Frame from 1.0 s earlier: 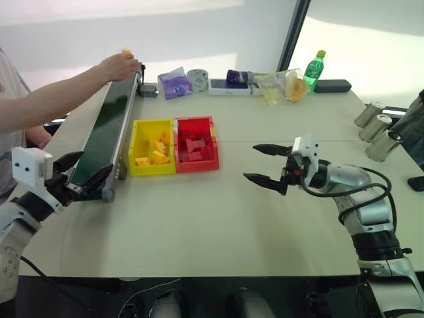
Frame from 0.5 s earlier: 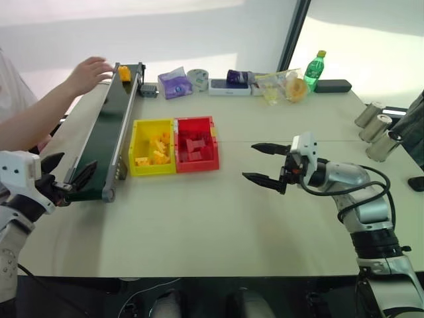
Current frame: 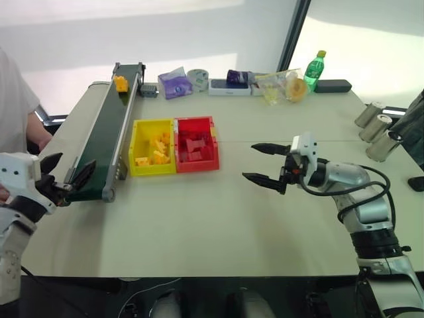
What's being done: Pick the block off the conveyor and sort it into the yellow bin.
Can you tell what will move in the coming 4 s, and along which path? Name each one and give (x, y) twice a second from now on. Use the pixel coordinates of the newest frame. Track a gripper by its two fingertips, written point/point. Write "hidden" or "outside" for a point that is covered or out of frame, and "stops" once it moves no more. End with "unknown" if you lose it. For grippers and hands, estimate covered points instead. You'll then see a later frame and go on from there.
yellow toy block: (121, 84) (117, 96) (113, 110) (107, 126) (97, 148) (94, 164) (117, 125) (137, 137) (158, 150)
left gripper: (62, 153)/(95, 160) (43, 187)/(81, 185) (52, 182)/(89, 180) (68, 162)/(104, 162) (85, 146)/(113, 150) (85, 154)/(107, 153) (113, 115)/(132, 115) (112, 124)/(135, 128) (111, 132)/(138, 140)

